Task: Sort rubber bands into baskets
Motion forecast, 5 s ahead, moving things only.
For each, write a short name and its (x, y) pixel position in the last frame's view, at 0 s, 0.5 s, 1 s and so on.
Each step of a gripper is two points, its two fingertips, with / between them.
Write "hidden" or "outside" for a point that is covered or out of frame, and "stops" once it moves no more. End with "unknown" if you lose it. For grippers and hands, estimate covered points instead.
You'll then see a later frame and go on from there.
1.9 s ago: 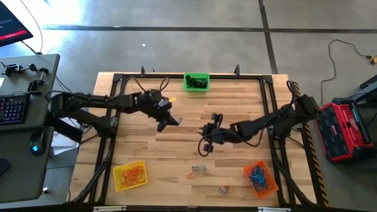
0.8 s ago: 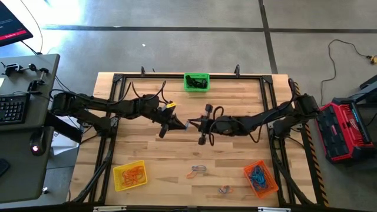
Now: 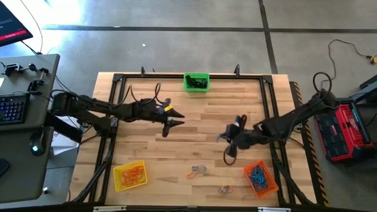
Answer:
blue rubber band: (219, 138) (233, 155) (247, 172) hidden hidden hidden hidden hidden hidden hidden hidden
curled blue rubber band: (224, 190) (224, 190) (224, 190) (224, 190) (224, 190) (224, 190) (224, 190) (224, 190) hidden hidden (208, 160)
curled orange rubber band: (227, 189) (227, 189) (227, 189) (227, 189) (227, 189) (227, 189) hidden hidden hidden hidden (212, 157)
robot's left gripper: (185, 117)/(185, 122) (184, 117)/(184, 122) (184, 117)/(184, 122) (184, 118)/(183, 123) (184, 118)/(183, 123) (183, 124)/(183, 130) stops
robot's right gripper: (219, 135)/(219, 135) (239, 153)/(239, 153) (258, 177)/(258, 177) (263, 180)/(264, 180) (264, 181)/(268, 175) (237, 180)/(240, 173) (232, 190)/(234, 183) (232, 188)/(233, 187) (228, 173)/(228, 173) (218, 164)/(218, 164) (213, 156)/(213, 156)

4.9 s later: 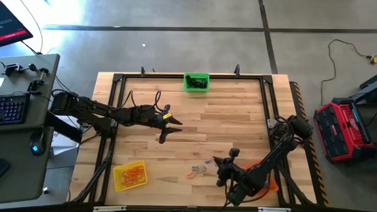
curled blue rubber band: (209, 161) (208, 154) (208, 136) (220, 129) (223, 131) stops
curled orange rubber band: (213, 158) (210, 150) (210, 130) (218, 126) (213, 134) (200, 137) (188, 140) (179, 141) (171, 143) (152, 159) (134, 174)
robot's left gripper: (183, 125)/(182, 130) (183, 125)/(182, 130) (182, 123)/(182, 129) (181, 123)/(181, 129) (181, 124)/(181, 129) (180, 131)/(179, 137) (182, 136)/(181, 142) (185, 139)/(185, 144) (178, 139)/(178, 139) (154, 156)/(154, 156) (131, 178)/(131, 178)
robot's right gripper: (214, 157)/(214, 157) (213, 147)/(213, 147) (211, 126)/(211, 126) (220, 124)/(220, 124) (215, 140)/(215, 140) (196, 141)/(196, 141) (185, 139)/(185, 139) (185, 136)/(185, 136) (184, 138)/(185, 135) (192, 134)/(194, 129) (196, 132)/(196, 131)

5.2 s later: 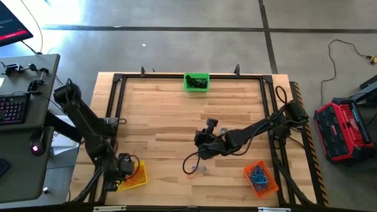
robot's left gripper: (126, 181)/(126, 181) (125, 179)/(124, 181) (124, 178)/(123, 183) (133, 173)/(131, 178) (145, 178)/(143, 181) (150, 173)/(148, 175) (156, 165)/(155, 167) (159, 161)/(157, 163) stops
robot's right gripper: (197, 131)/(197, 131) (197, 131)/(197, 131) (201, 132)/(201, 132) (203, 156)/(203, 155) (203, 171)/(204, 164) (203, 169)/(203, 164) (213, 165)/(213, 165) (245, 168)/(245, 168) (262, 176)/(262, 176) (263, 179)/(263, 179) (261, 182)/(261, 182)

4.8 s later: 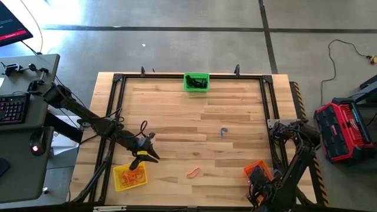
curled blue rubber band: (223, 131) (223, 131) (223, 131) (223, 131) hidden hidden (203, 137) (199, 143) (196, 146) stops
robot's left gripper: (159, 160)/(158, 162) (160, 159)/(159, 161) (160, 158)/(159, 160) (166, 152)/(165, 154) (167, 150)/(166, 152) (167, 148)/(166, 151) (171, 146)/(170, 149) (186, 142)/(185, 149) (194, 144)/(193, 150) (195, 150)/(194, 153) (194, 151)/(194, 151)
robot's right gripper: (261, 182)/(261, 182) (257, 181)/(259, 180) (242, 165)/(247, 160) (225, 138)/(227, 135) (219, 133)/(223, 130) (216, 131)/(217, 131) (200, 139)/(200, 139) (195, 146)/(195, 146) (195, 149)/(195, 149) stops

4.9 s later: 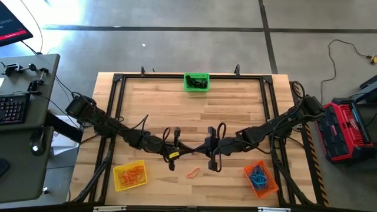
curled blue rubber band: (196, 148) hidden hidden hidden hidden hidden hidden hidden (185, 150) (208, 153) (231, 156)
robot's left gripper: (194, 151)/(194, 151) (182, 152)/(182, 152) (146, 164)/(146, 164) (129, 167)/(129, 167) (129, 173)/(129, 173) (132, 176)/(132, 176) (165, 159)/(165, 159) (182, 147)/(182, 147) (185, 145)/(185, 145) (183, 145)/(183, 148) (184, 146)/(183, 152)
robot's right gripper: (195, 150)/(195, 150) (195, 154)/(196, 146) (197, 150)/(197, 144) (197, 150)/(198, 144) (198, 150)/(198, 144) (198, 150)/(199, 144) (194, 151)/(195, 144) (189, 153)/(189, 145) (187, 148)/(187, 147) (196, 147)/(196, 147) (227, 152)/(227, 152)

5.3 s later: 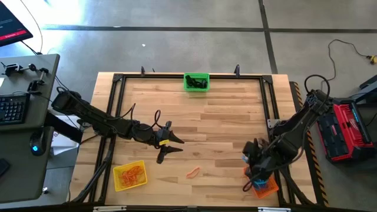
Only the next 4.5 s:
curled blue rubber band: (245, 158) hidden hidden hidden (257, 177) stops
long orange rubber band: (193, 173) (193, 173) (193, 173) (193, 173) (193, 173) (193, 173) (193, 173) (194, 169) (191, 156) (188, 147)
robot's left gripper: (184, 144)/(183, 150) (185, 143)/(184, 150) (186, 144)/(184, 151) (186, 144)/(185, 151) (187, 150)/(185, 155) (188, 159)/(187, 163) (178, 153)/(177, 156) (178, 153)/(177, 157) (179, 149)/(179, 152) (180, 146)/(180, 153)
robot's right gripper: (245, 160)/(245, 160) (264, 179)/(264, 179) (263, 183)/(263, 183) (255, 182)/(259, 174) (215, 172)/(215, 163) (203, 170)/(202, 162) (200, 170)/(199, 163) (200, 169)/(199, 168) (193, 152)/(193, 152) (192, 146)/(192, 146)

